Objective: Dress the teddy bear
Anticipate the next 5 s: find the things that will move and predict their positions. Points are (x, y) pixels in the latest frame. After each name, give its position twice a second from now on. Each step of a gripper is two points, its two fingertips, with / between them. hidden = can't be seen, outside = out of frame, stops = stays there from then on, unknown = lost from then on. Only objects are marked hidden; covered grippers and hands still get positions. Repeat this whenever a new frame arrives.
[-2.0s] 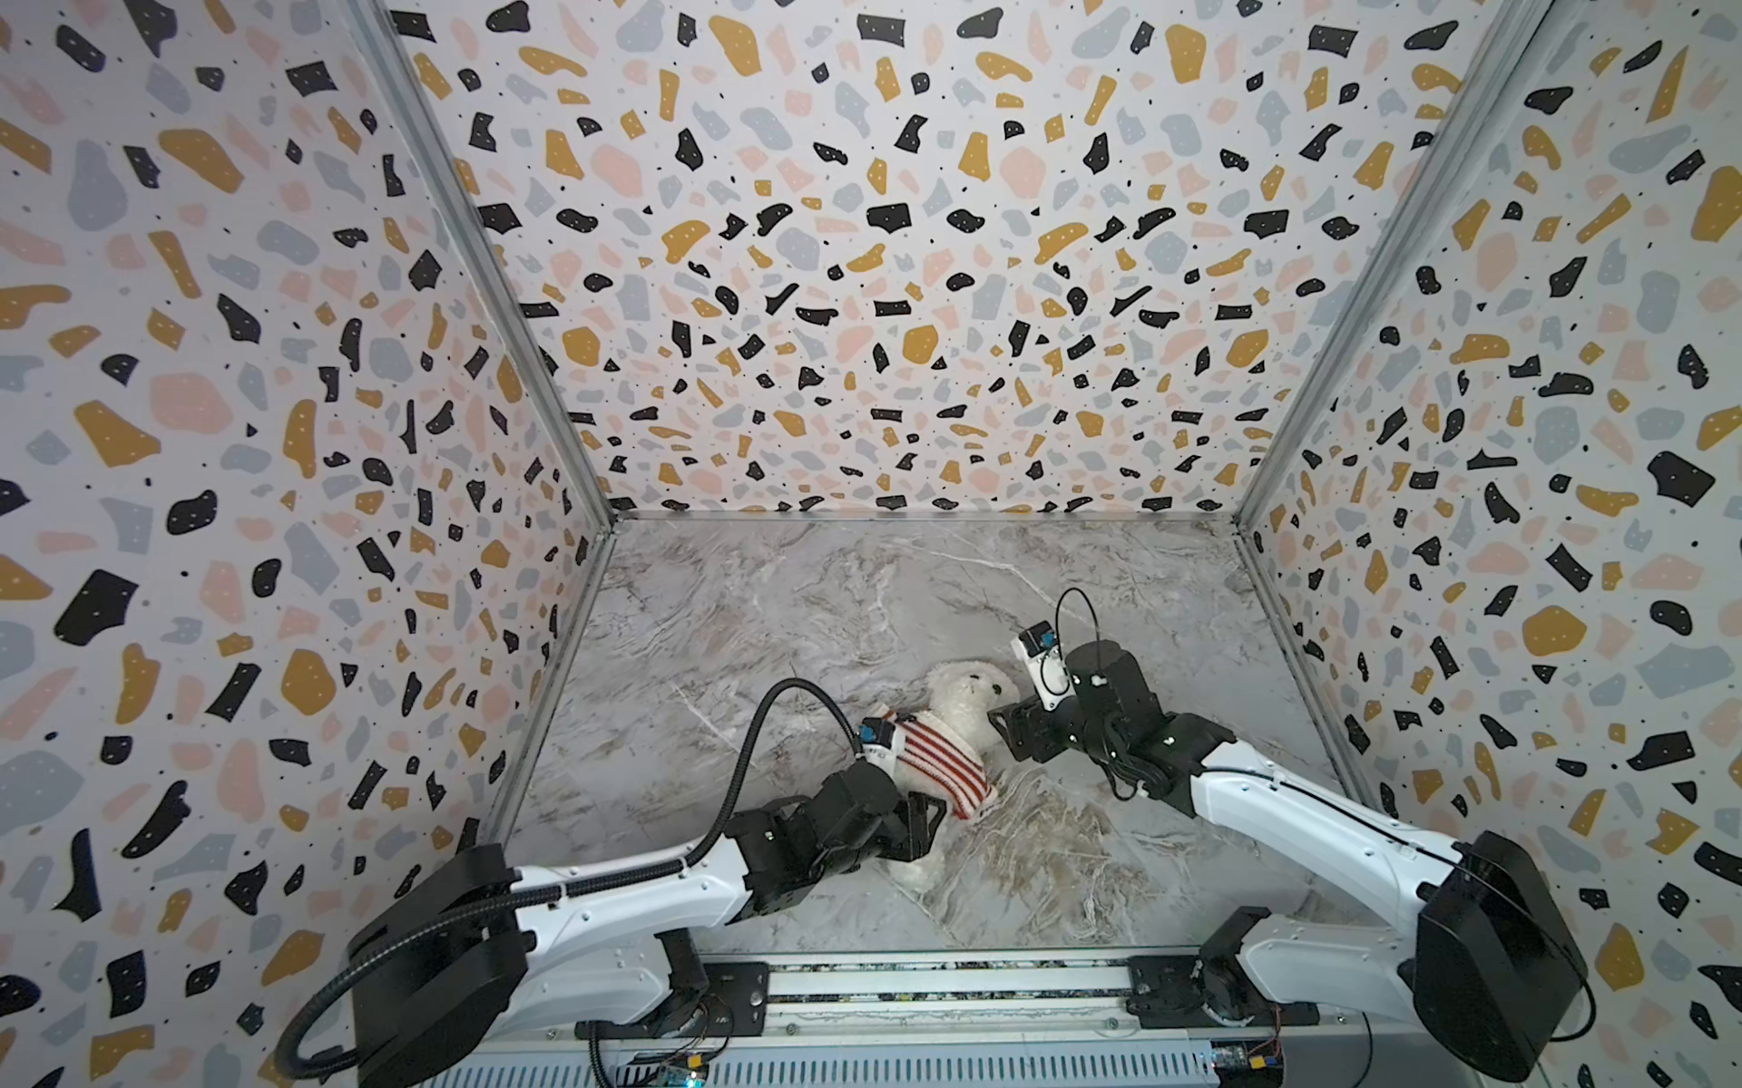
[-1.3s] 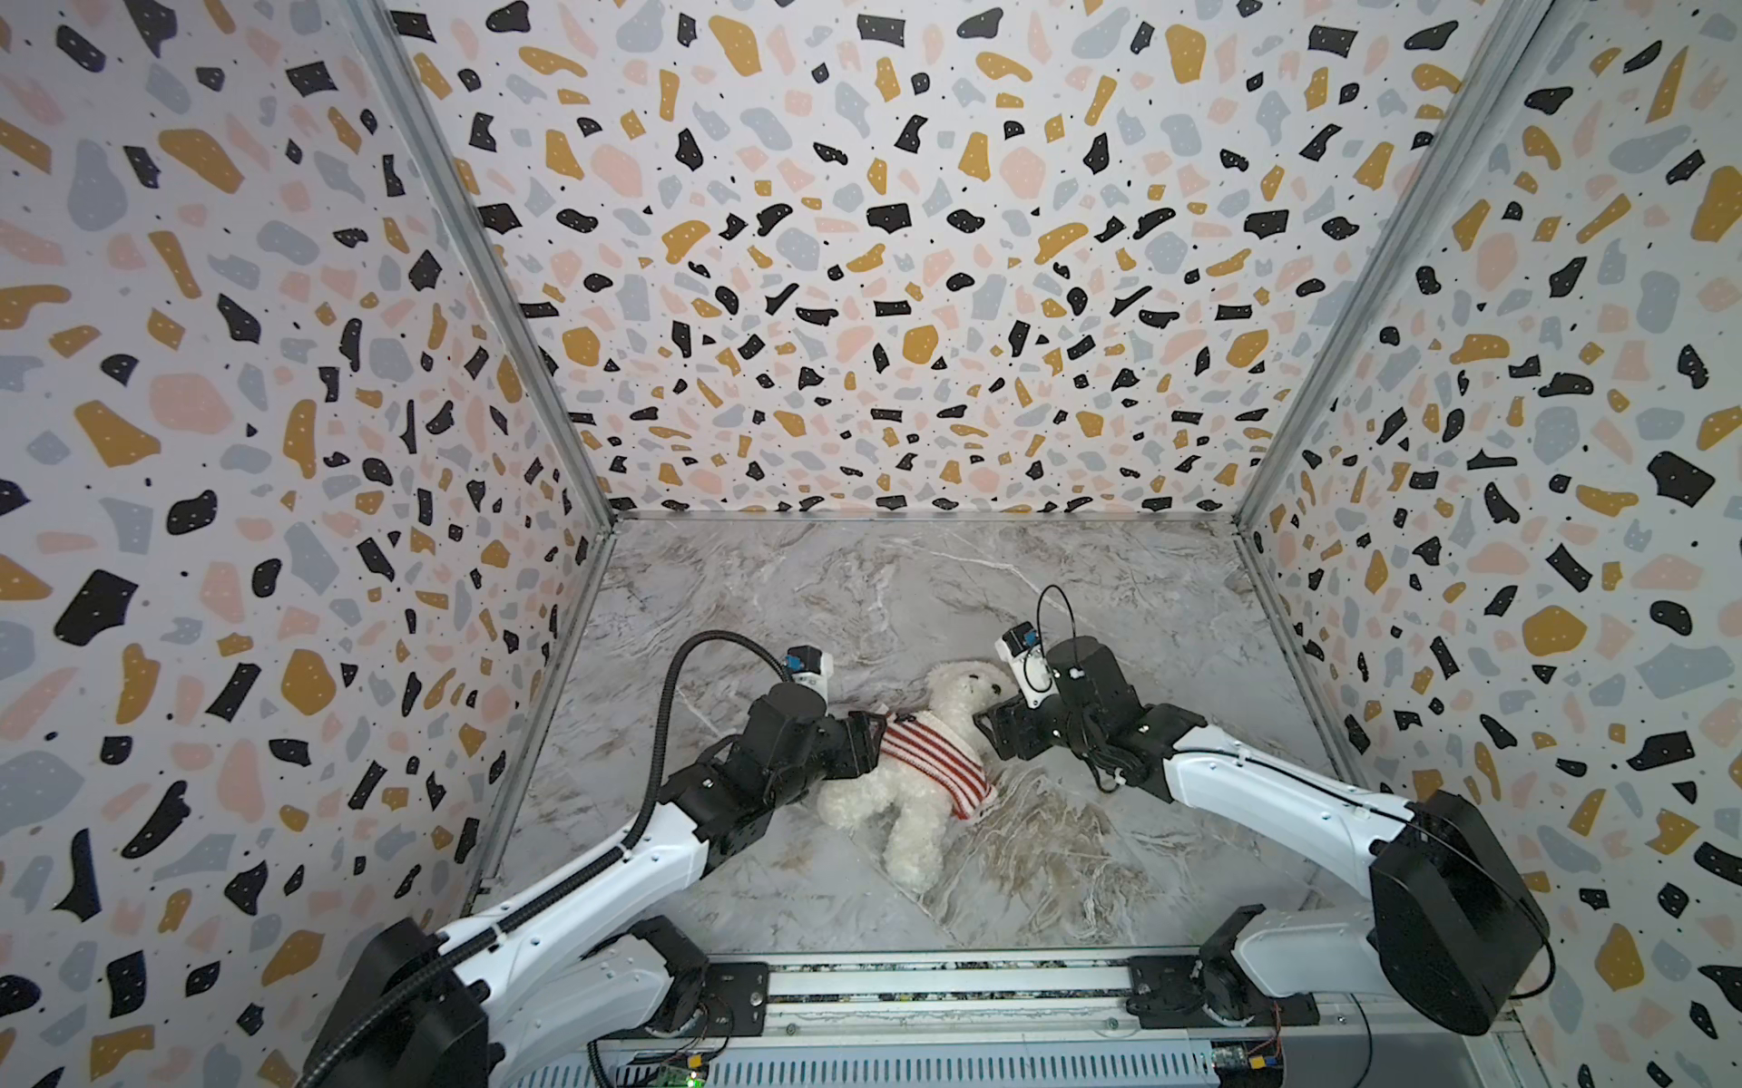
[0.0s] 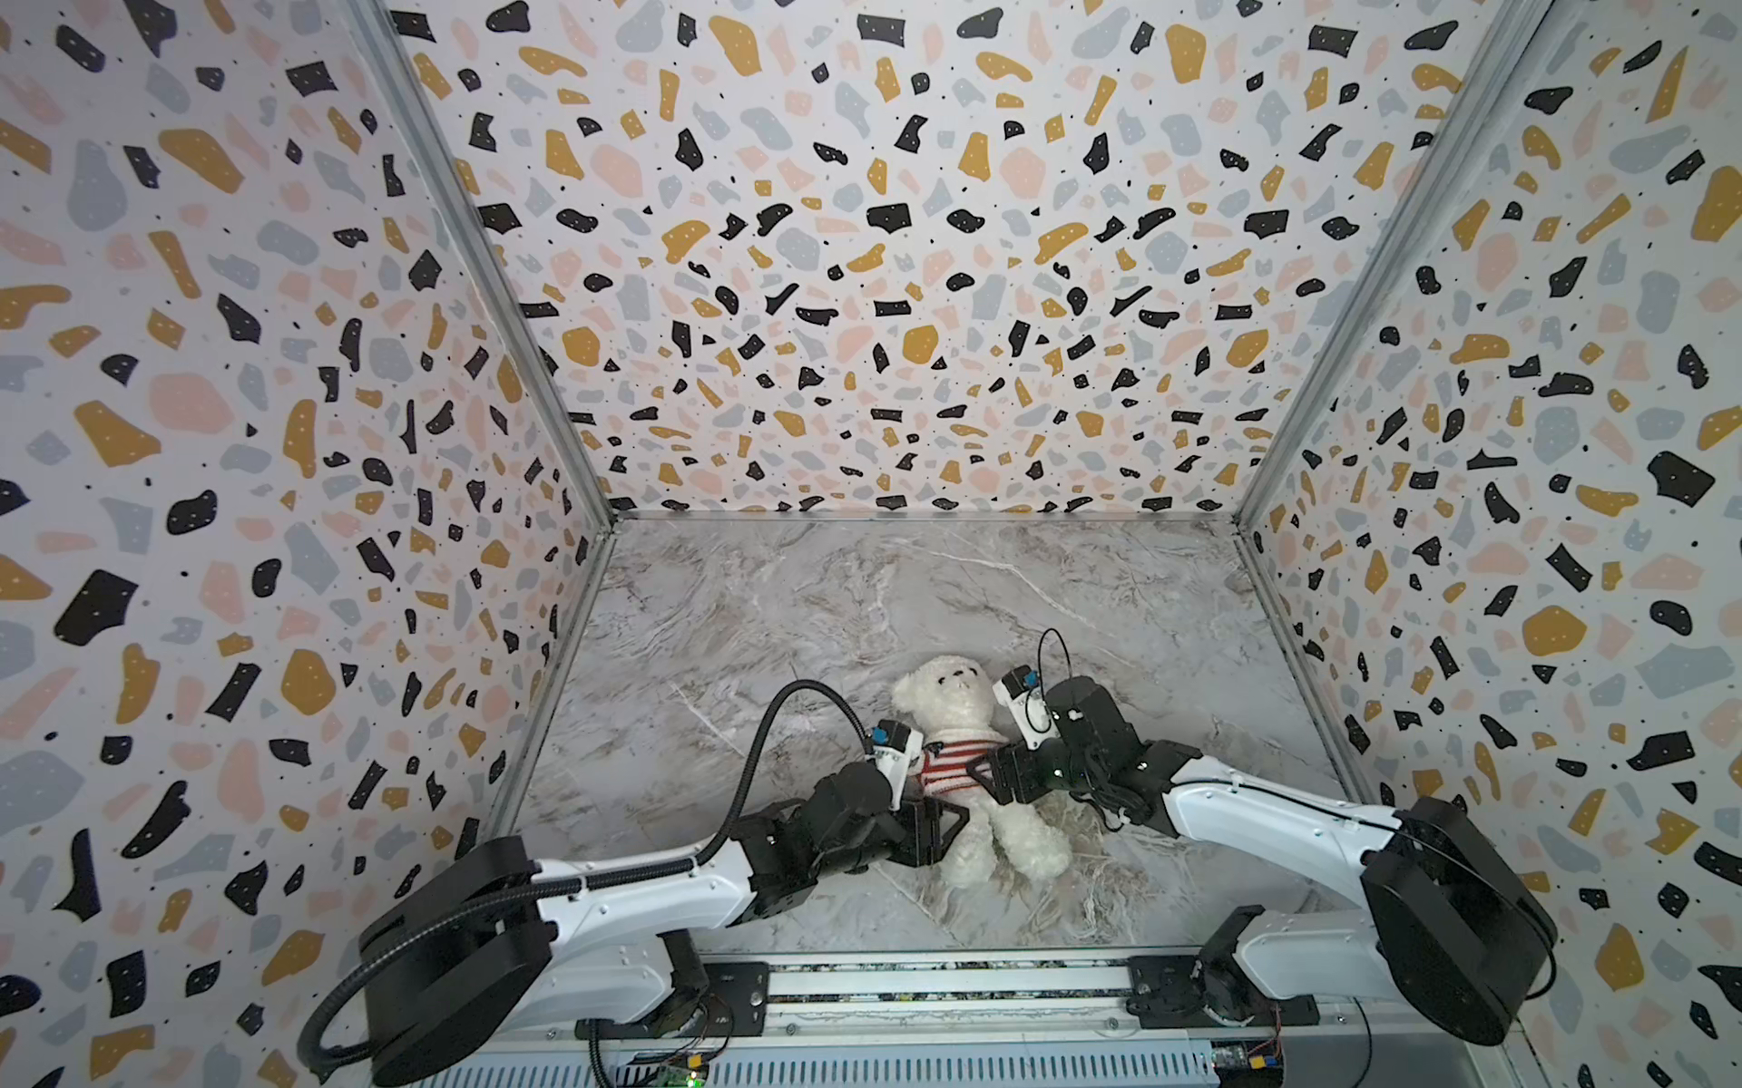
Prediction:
robot's left gripper: (933, 808)/(968, 816) (874, 763)/(897, 763) (901, 756)/(904, 756) (913, 776)/(914, 776) (924, 766)/(931, 767) (925, 771)/(936, 771) (933, 776)/(953, 775) (936, 777)/(948, 774) (939, 773)/(940, 772) (936, 775)/(937, 775) (928, 785)/(929, 785)
robot's right gripper: (969, 765)/(1006, 749) (975, 762)/(999, 750) (977, 769)/(999, 758) (977, 772)/(999, 760) (976, 774)/(998, 762) (976, 775)/(998, 763) (975, 777)/(998, 764) (974, 780)/(996, 768) (969, 787)/(996, 769) (945, 811)/(975, 779) (953, 793)/(957, 790)

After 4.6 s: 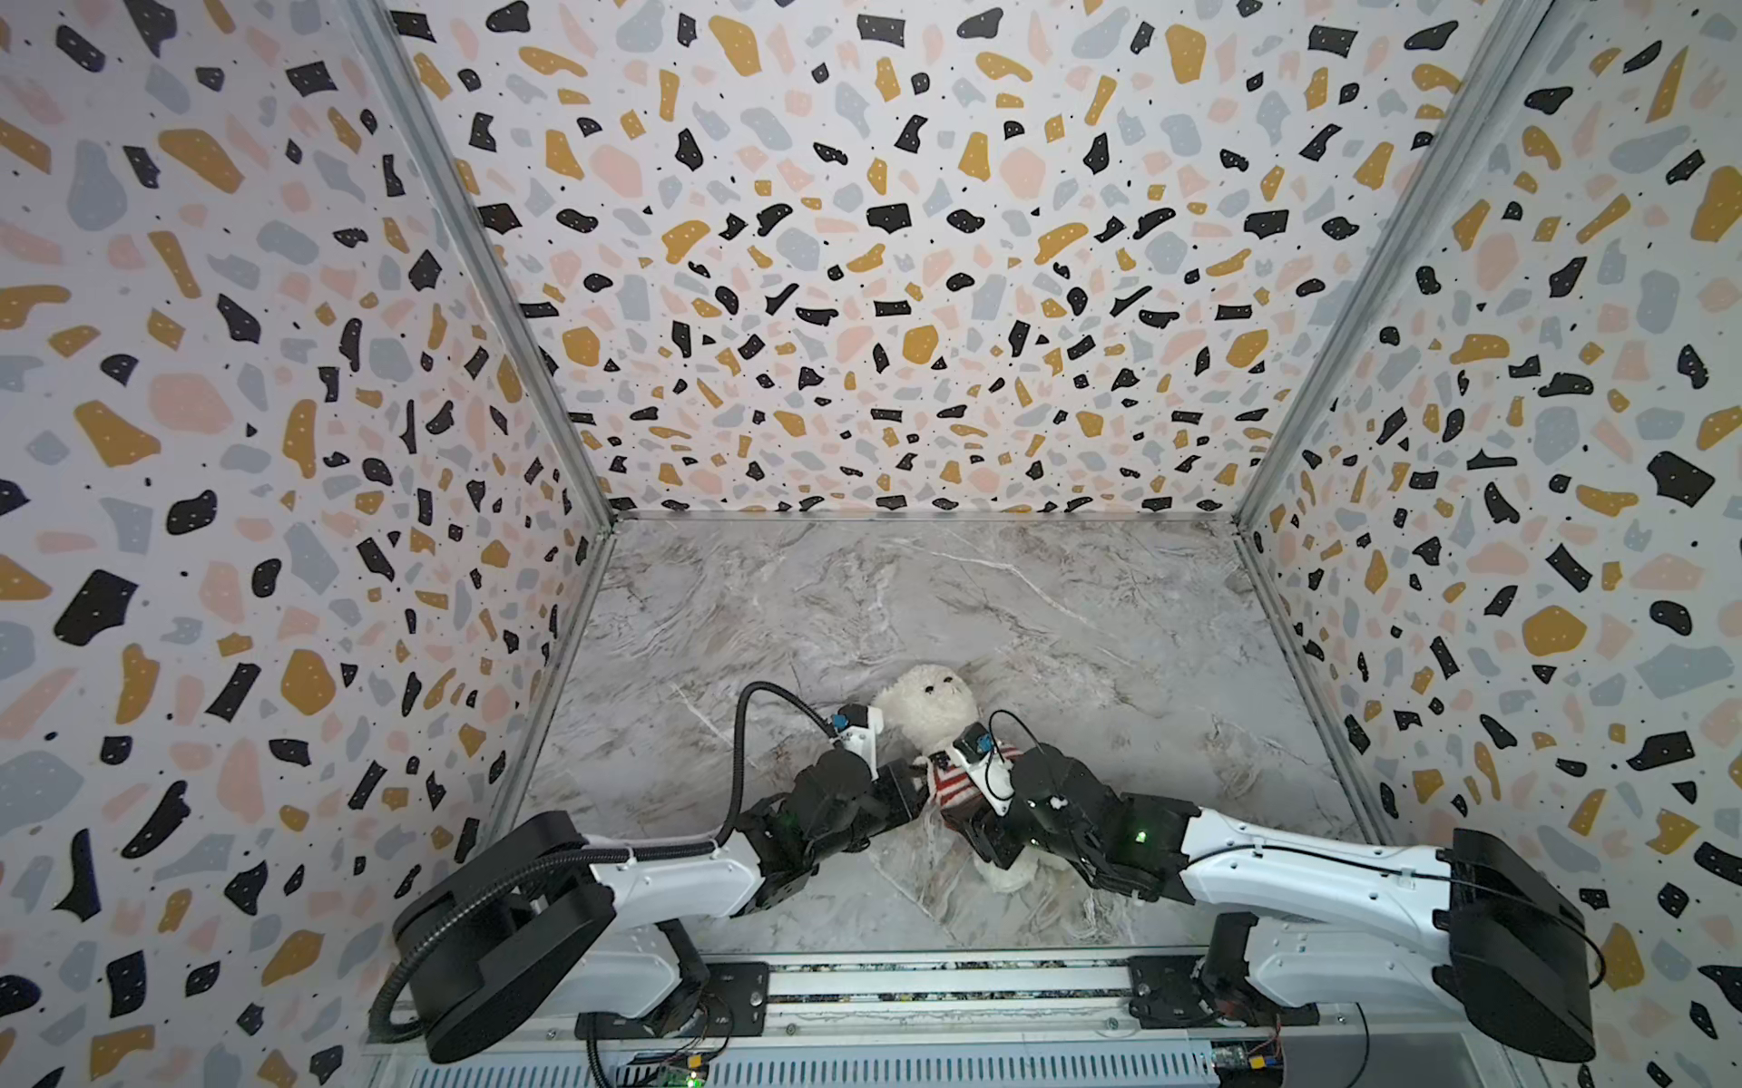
red and white striped sweater: (966, 781) (963, 778) (959, 776) (957, 778) (956, 782) (961, 778) (961, 778) (956, 776) (947, 778) (932, 792) (927, 791)
robot's left gripper: (937, 776)/(938, 776) (926, 784)/(927, 784) (914, 795)/(915, 795) (922, 804)/(928, 805) (896, 796)/(921, 798) (895, 823)/(920, 825) (908, 833)/(928, 835) (909, 826)/(911, 826) (900, 830)/(902, 830) stops
robot's right gripper: (943, 809)/(969, 781) (957, 789)/(959, 788) (983, 784)/(985, 783) (984, 788)/(986, 787) (964, 803)/(966, 802) (959, 806)/(960, 805) (955, 807)/(957, 806) (974, 792)/(976, 791) (966, 800)/(980, 790) (930, 790)/(953, 772) (931, 779)/(943, 771)

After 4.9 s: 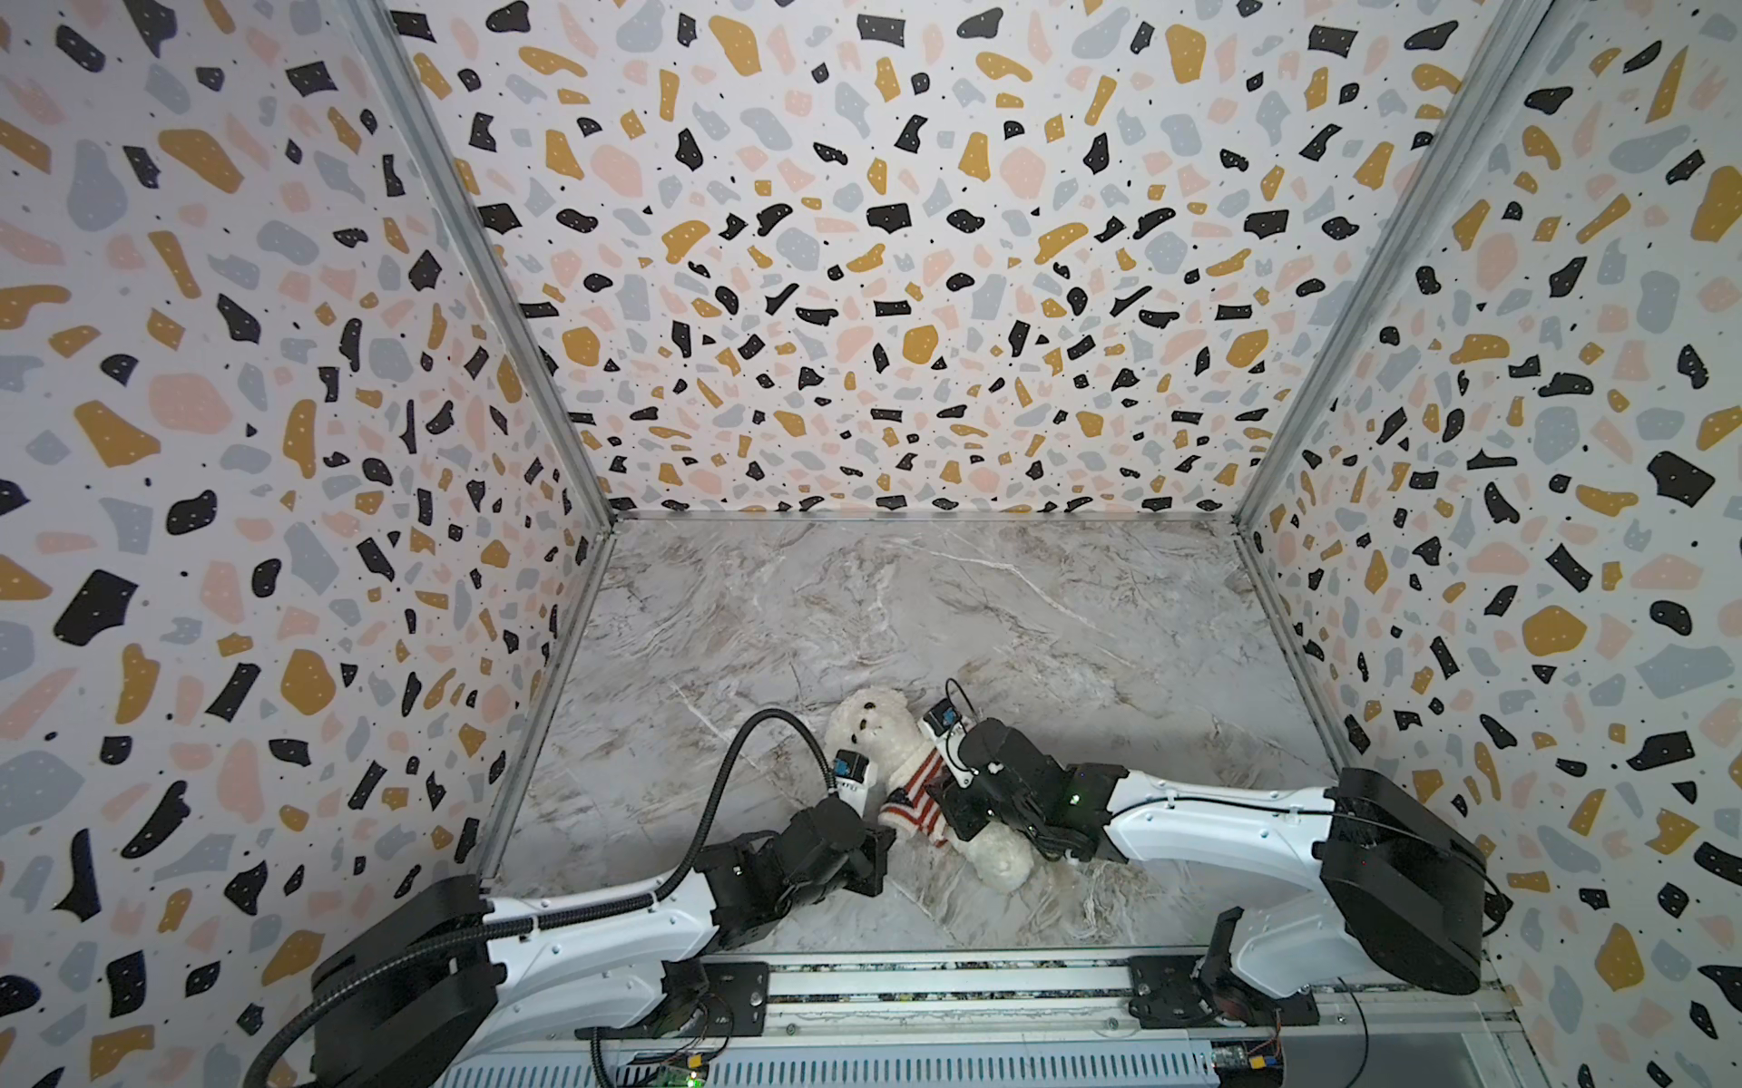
robot's left gripper: (891, 833)/(892, 834) (885, 828)/(886, 829) (885, 825)/(886, 825) (885, 825)/(887, 825) (869, 826)/(870, 827) (851, 806)/(853, 807) (826, 770)/(863, 774) (814, 767)/(863, 770) (905, 790)/(946, 799) (898, 770)/(940, 779) (890, 771)/(903, 772)
robot's right gripper: (928, 783)/(944, 771) (940, 771)/(941, 770) (961, 769)/(961, 769) (968, 771)/(973, 769) (965, 754)/(984, 745) (954, 771)/(966, 764) (956, 785)/(967, 780) (1012, 786)/(1024, 782) (1008, 800)/(1020, 796) (999, 800)/(1010, 797) (977, 808)/(985, 805)

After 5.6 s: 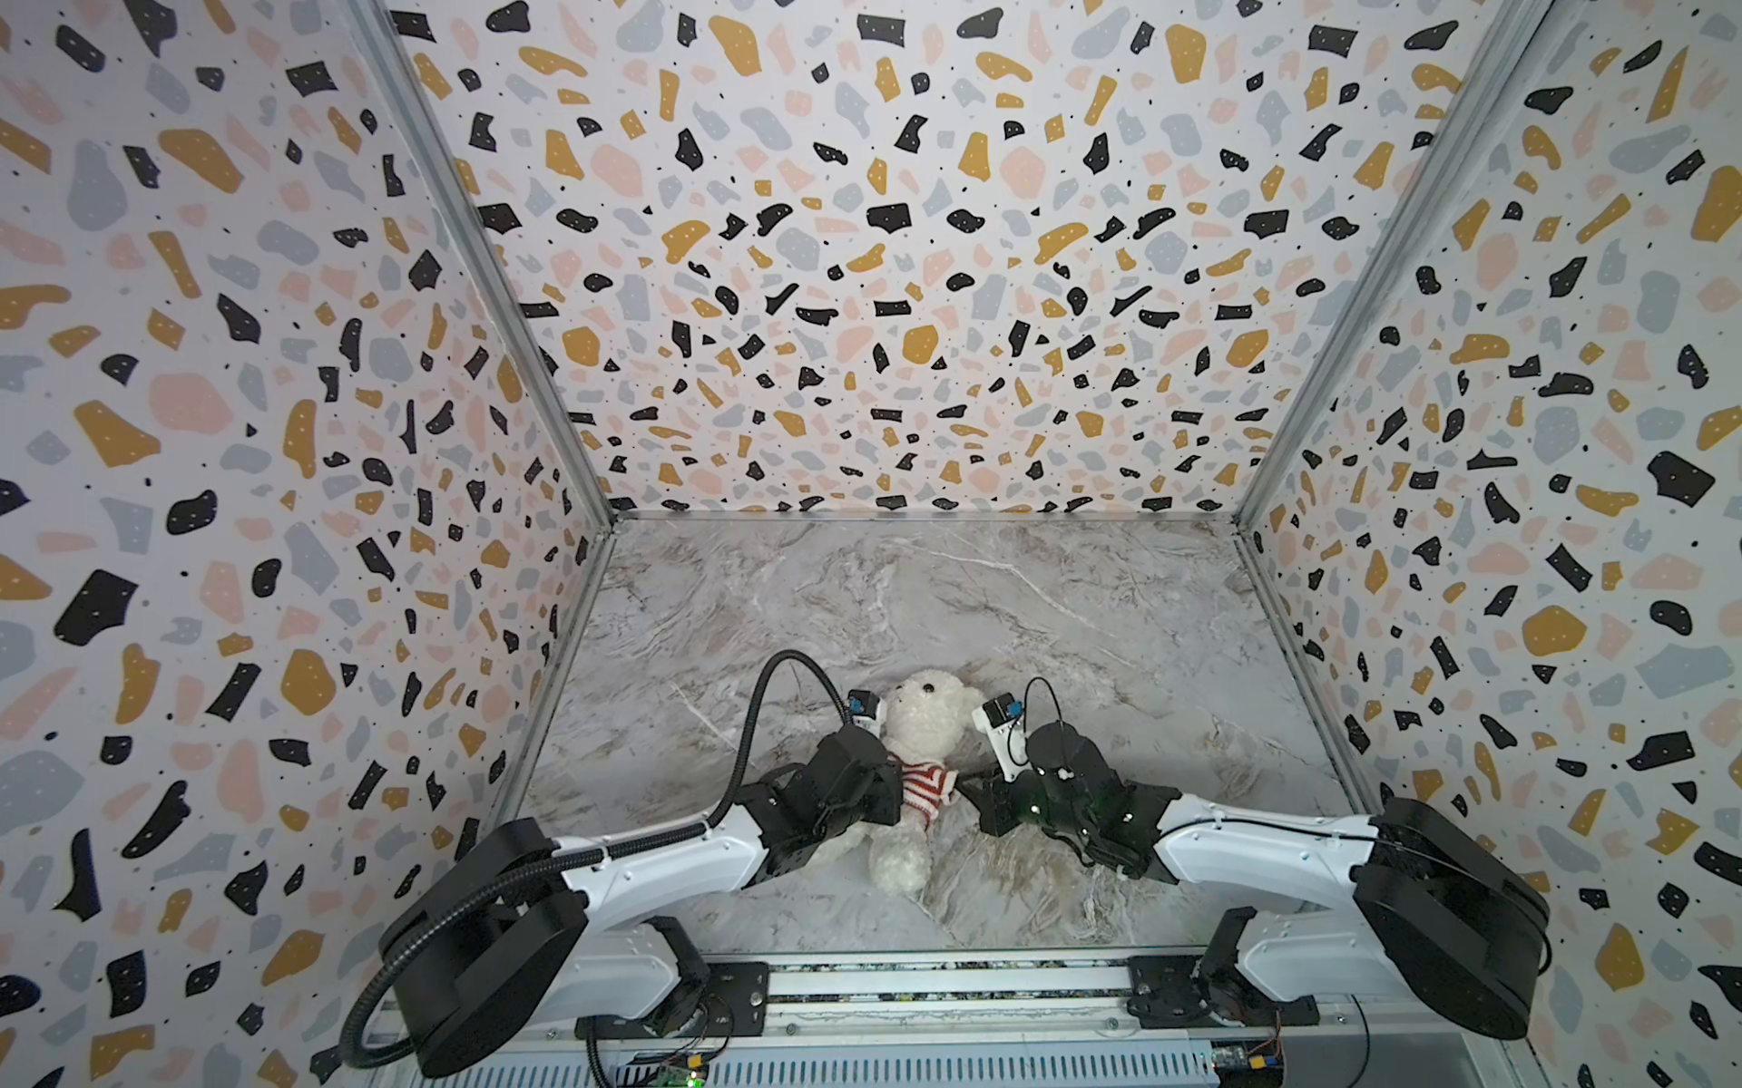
robot's left gripper: (893, 771)/(898, 772) (892, 774)/(896, 774) (889, 778)/(893, 778) (885, 781)/(889, 782) (883, 785)/(887, 786) (883, 785)/(887, 786) (884, 779)/(887, 780) (861, 752)/(904, 761) (890, 779)/(913, 781) (888, 794)/(915, 791) (901, 784)/(914, 782)
robot's right gripper: (954, 780)/(955, 779) (933, 785)/(935, 784) (921, 793)/(931, 787) (904, 794)/(919, 784) (900, 792)/(910, 786) (908, 786)/(908, 786) (930, 796)/(931, 796) stops

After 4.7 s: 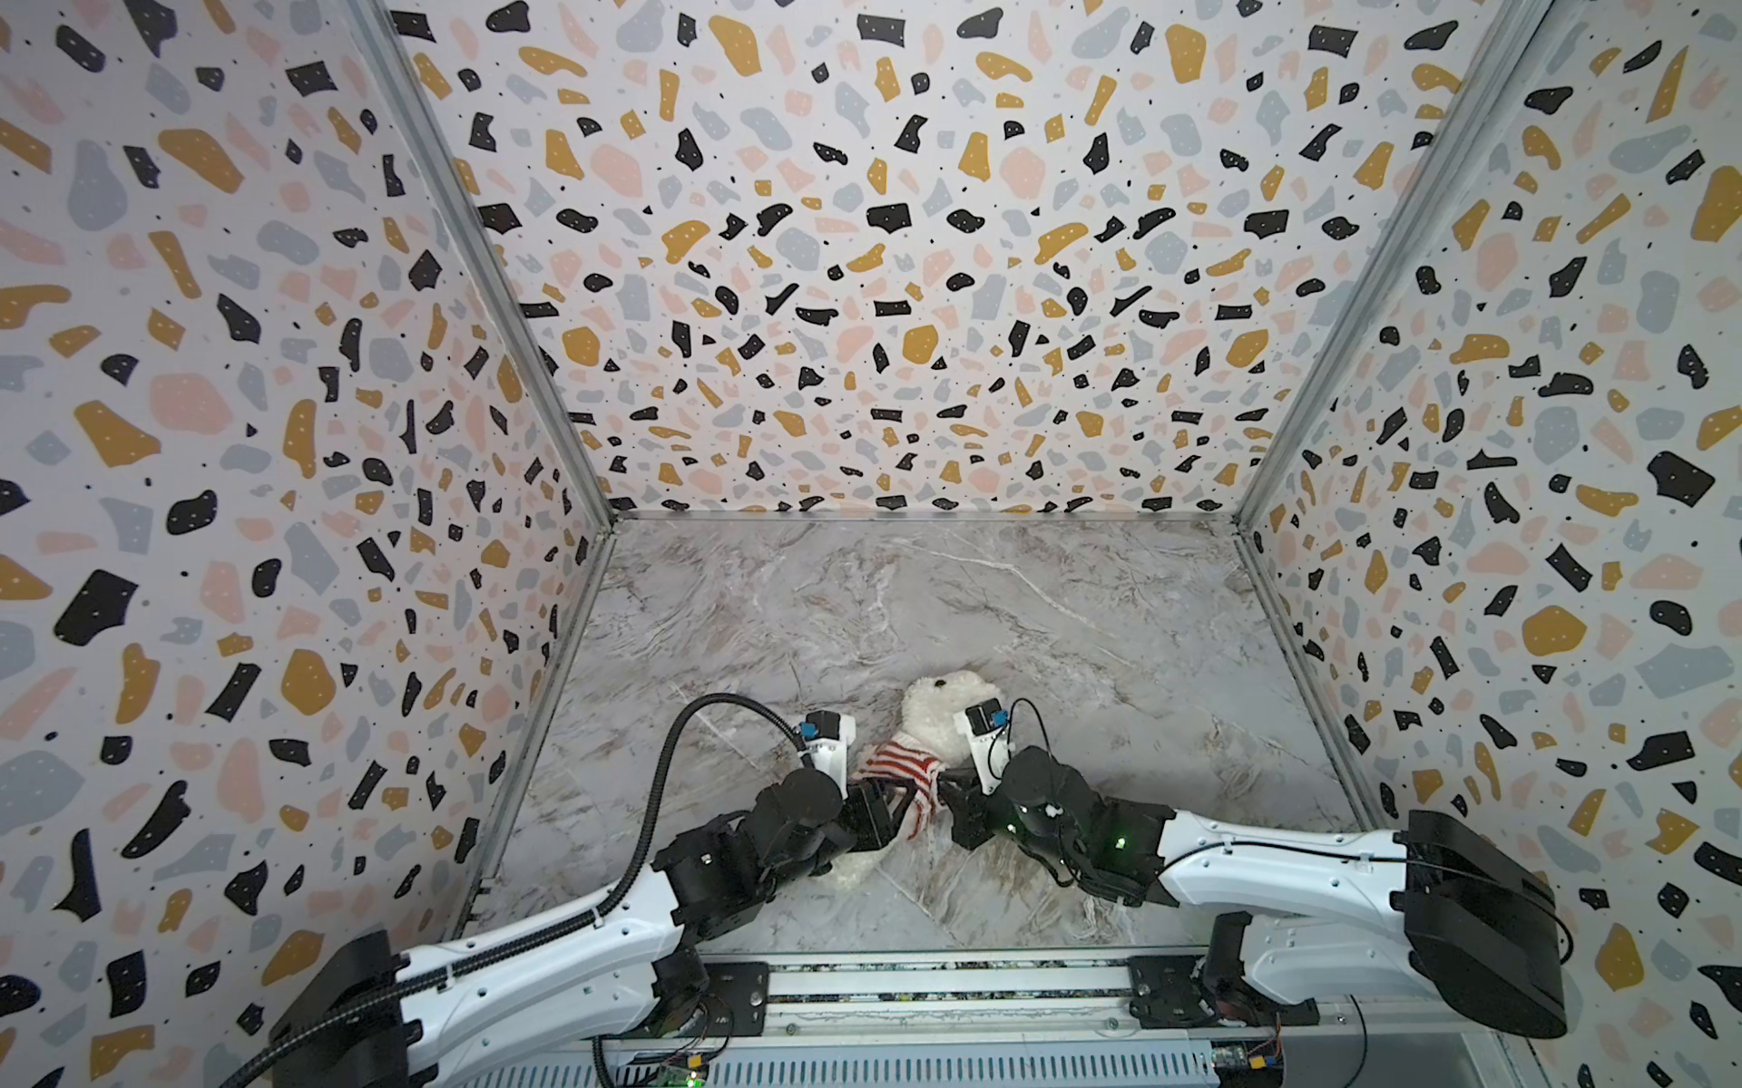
white teddy bear: (904, 772) (919, 776) (933, 780) (941, 785) stops
red and white striped sweater: (901, 781) (913, 787) (926, 793) (930, 796) (936, 797) (940, 795) (930, 786) stops

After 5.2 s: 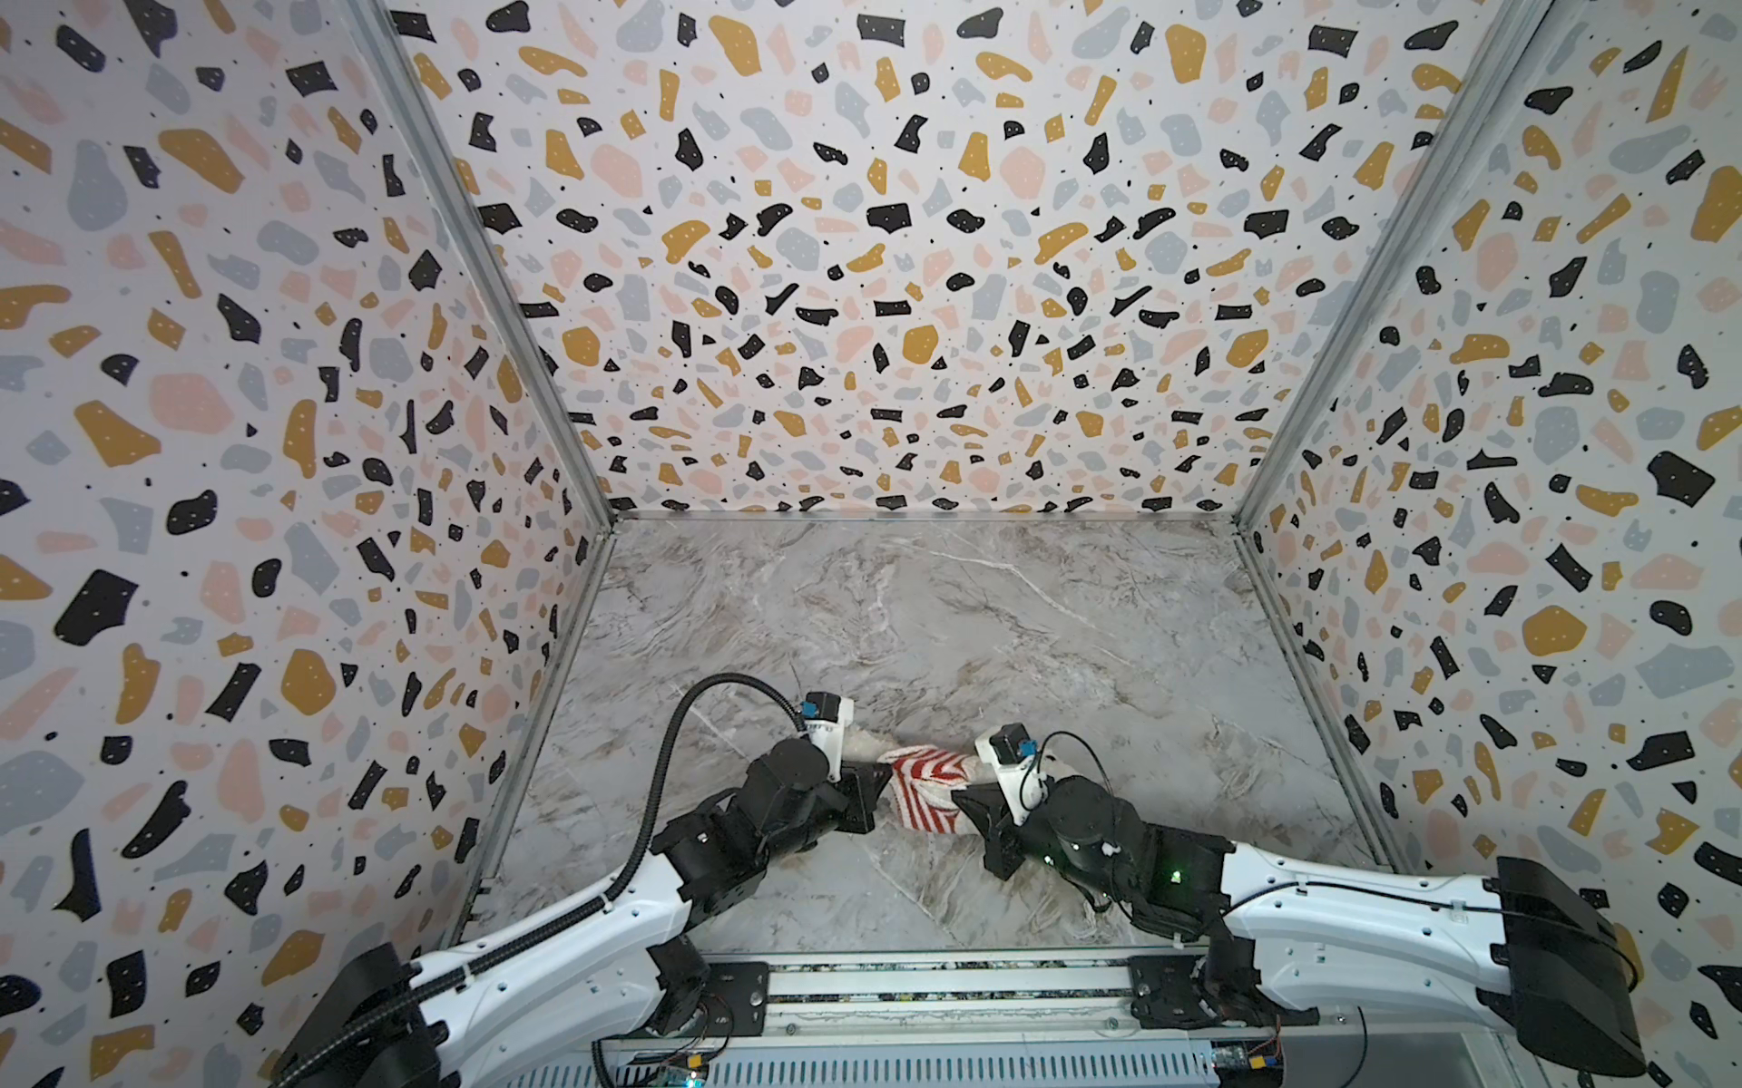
robot's left gripper: (885, 767)/(885, 767) (890, 780)/(890, 780) (887, 793)/(888, 793) (913, 793)/(914, 793) (930, 790)/(930, 790) stops
robot's right gripper: (953, 792)/(953, 792) (946, 805)/(946, 804) (940, 807)/(951, 797) (933, 847)/(935, 842) (965, 811)/(965, 811) (976, 809)/(977, 808) (974, 814)/(977, 809) (973, 811)/(975, 807) (963, 821)/(965, 817) (957, 810)/(963, 797) (956, 791)/(964, 778)

